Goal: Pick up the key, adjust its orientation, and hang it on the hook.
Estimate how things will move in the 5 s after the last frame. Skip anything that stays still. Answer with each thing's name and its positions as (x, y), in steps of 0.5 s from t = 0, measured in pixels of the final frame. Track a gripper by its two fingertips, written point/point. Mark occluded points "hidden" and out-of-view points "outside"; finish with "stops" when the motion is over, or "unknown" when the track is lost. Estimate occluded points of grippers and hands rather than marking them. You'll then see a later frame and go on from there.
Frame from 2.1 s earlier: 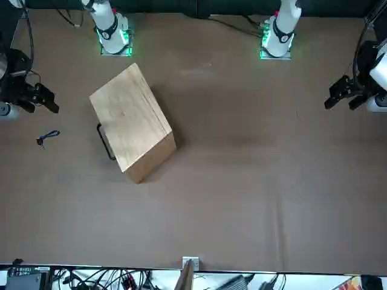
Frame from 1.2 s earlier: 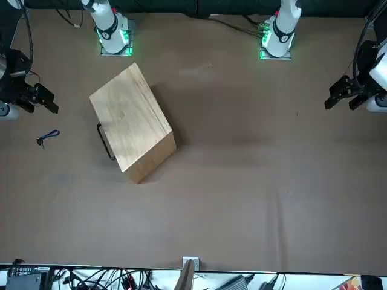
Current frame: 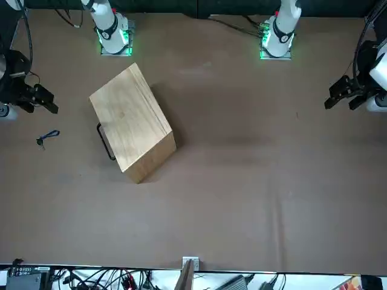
left gripper: (56, 113)/(31, 112) (52, 114)/(28, 110) (36, 109)/(26, 110) (13, 95)/(24, 117) (8, 94)/(14, 118) (13, 100)/(16, 123) (25, 110)/(26, 130) (36, 118)/(36, 137) (45, 119)/(44, 138) (51, 122)/(50, 140) (55, 124)/(55, 142)

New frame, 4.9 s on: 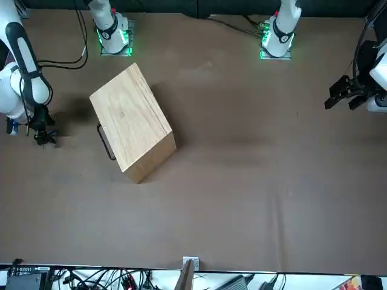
key with blue loop: (47, 137) (47, 137) (47, 137) (47, 137) (47, 139) (48, 141) (49, 141) (48, 141) (44, 141) (42, 141) (46, 151)
left gripper: (54, 123)/(55, 142) (56, 126)/(55, 140) (57, 130)/(56, 138) (57, 133)/(56, 137) (57, 134)/(55, 137) (55, 133)/(54, 136) (54, 133)/(52, 136) (52, 131)/(50, 134) (47, 130)/(46, 133) (44, 130)/(42, 134) (47, 137)/(45, 140)

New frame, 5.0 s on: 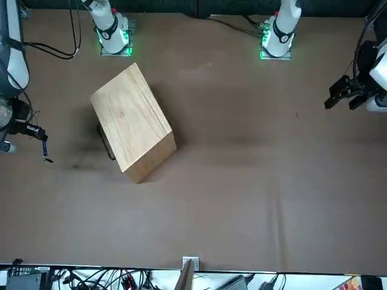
key with blue loop: (46, 151) (59, 161) (72, 170) (86, 177) (96, 182) (104, 180) (108, 178) (112, 177) (116, 175) (116, 173) (117, 172)
left gripper: (47, 137)/(45, 140) (57, 146)/(55, 149) (67, 156)/(65, 159) (80, 165)/(77, 168) (88, 170)/(86, 173) (96, 170)/(93, 173) (99, 170)/(97, 173) (103, 169)/(101, 172) (106, 168)/(104, 171) (106, 166)/(104, 169) (107, 164)/(105, 167)

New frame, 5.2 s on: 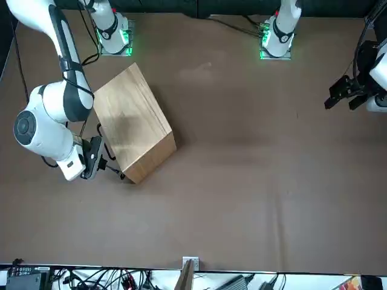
left gripper: (107, 164)/(105, 167) (108, 161)/(106, 168) (110, 155)/(104, 173) (106, 154)/(99, 178) (98, 153)/(88, 177) (83, 143)/(67, 161) (68, 132)/(46, 145) (56, 121)/(30, 127) (51, 113)/(25, 114) (50, 111)/(24, 110) (50, 111)/(24, 110)

